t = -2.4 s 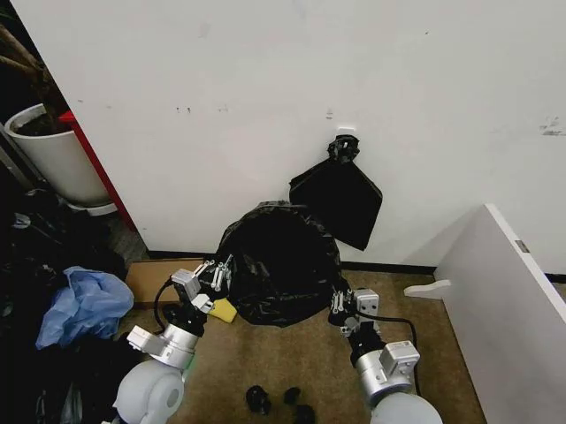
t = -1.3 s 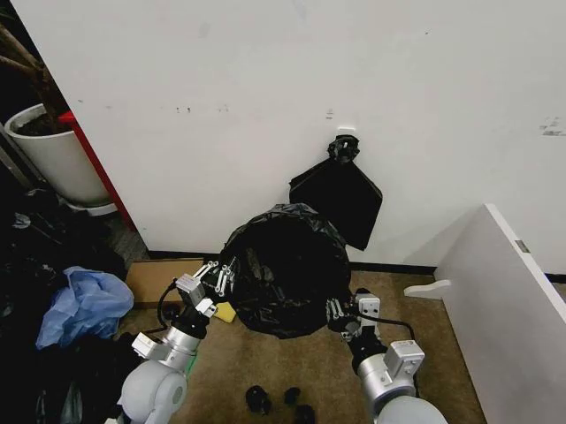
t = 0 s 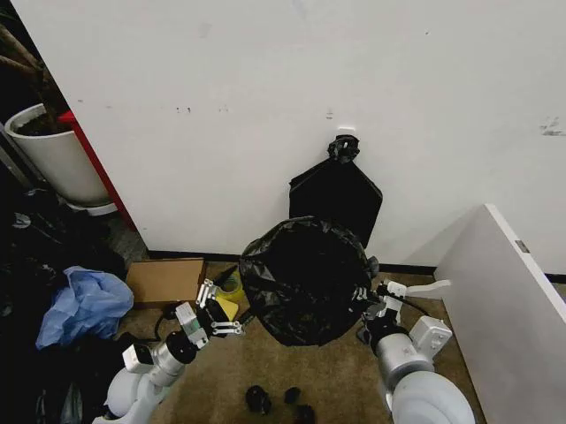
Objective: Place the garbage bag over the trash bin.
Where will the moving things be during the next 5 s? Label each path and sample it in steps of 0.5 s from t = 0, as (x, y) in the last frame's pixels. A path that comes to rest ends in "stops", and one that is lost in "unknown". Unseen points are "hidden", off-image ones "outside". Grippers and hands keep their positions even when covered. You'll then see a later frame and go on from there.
black garbage bag: (306, 281) (308, 280) (310, 278) (309, 268) (305, 264) (308, 259) (305, 261) (306, 259) (304, 262) (302, 261) (297, 261)
white trash bin: (306, 282) (308, 280) (310, 279) (311, 272) (308, 269) (309, 264) (307, 265) (307, 264) (305, 265) (302, 263) (298, 263)
robot's left gripper: (240, 290) (247, 293) (246, 300) (235, 283) (236, 286) (238, 304) (262, 322) (273, 326) (283, 332) (276, 318) (262, 305)
robot's right gripper: (357, 280) (355, 278) (360, 276) (358, 278) (354, 274) (354, 269) (353, 270) (354, 272) (350, 273) (349, 274) (343, 278)

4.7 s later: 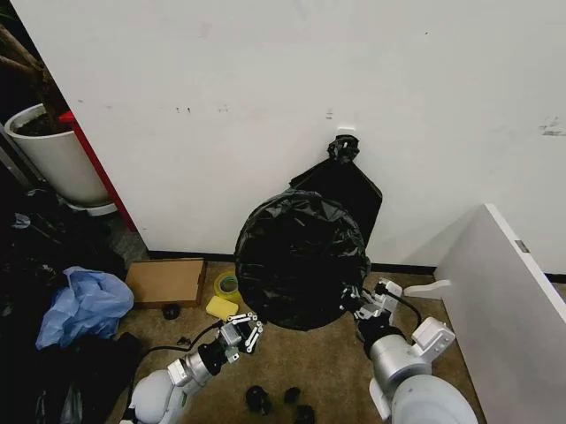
black garbage bag: (301, 260) (294, 261) (314, 257) (336, 273) (320, 291) (311, 298) (316, 295) (313, 296) (304, 300) (311, 293) (310, 289)
white trash bin: (301, 262) (295, 263) (314, 261) (336, 273) (321, 290) (313, 296) (317, 293) (314, 294) (307, 298) (312, 290) (311, 284)
robot's left gripper: (272, 310) (255, 303) (257, 326) (259, 307) (276, 303) (305, 292) (323, 283) (323, 286) (315, 281) (316, 287) (307, 290)
robot's right gripper: (342, 279) (343, 278) (357, 271) (382, 279) (365, 294) (356, 297) (364, 290) (358, 285) (351, 286) (353, 282) (356, 275)

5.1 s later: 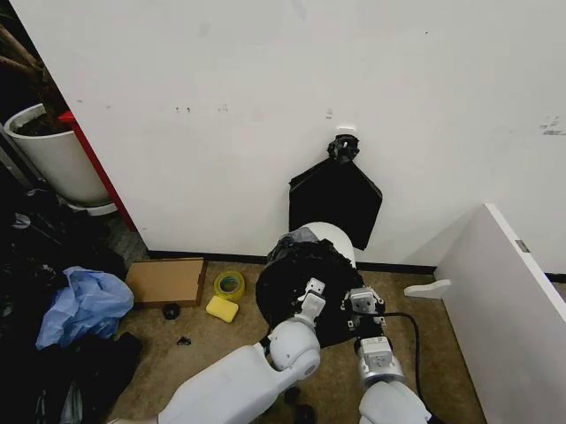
black garbage bag: (309, 288) (305, 289) (311, 286) (315, 279) (307, 280) (299, 281) (299, 287) (303, 295) (309, 299) (318, 288) (321, 293)
white trash bin: (310, 284) (307, 285) (312, 283) (316, 275) (307, 271) (299, 268) (298, 275) (304, 289) (310, 298) (318, 288) (321, 293)
robot's left gripper: (309, 289) (312, 277) (317, 286) (275, 263) (269, 241) (254, 241) (235, 228) (227, 230) (234, 282) (265, 331) (265, 343)
robot's right gripper: (354, 276) (352, 278) (355, 277) (365, 269) (348, 269) (345, 267) (339, 269) (339, 280) (362, 299) (361, 299) (368, 297)

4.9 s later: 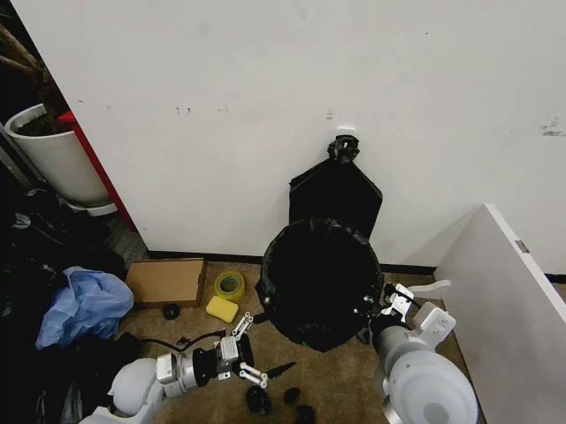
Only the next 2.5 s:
black garbage bag: (321, 284) (319, 330) (326, 329) (333, 327) (340, 326) (340, 326)
white trash bin: (321, 284) (318, 331) (325, 331) (331, 331) (338, 330) (338, 330)
robot's left gripper: (275, 340) (192, 299) (204, 303) (203, 295) (171, 256) (131, 241)
robot's right gripper: (364, 295) (365, 325) (358, 332) (363, 303) (373, 248) (418, 261)

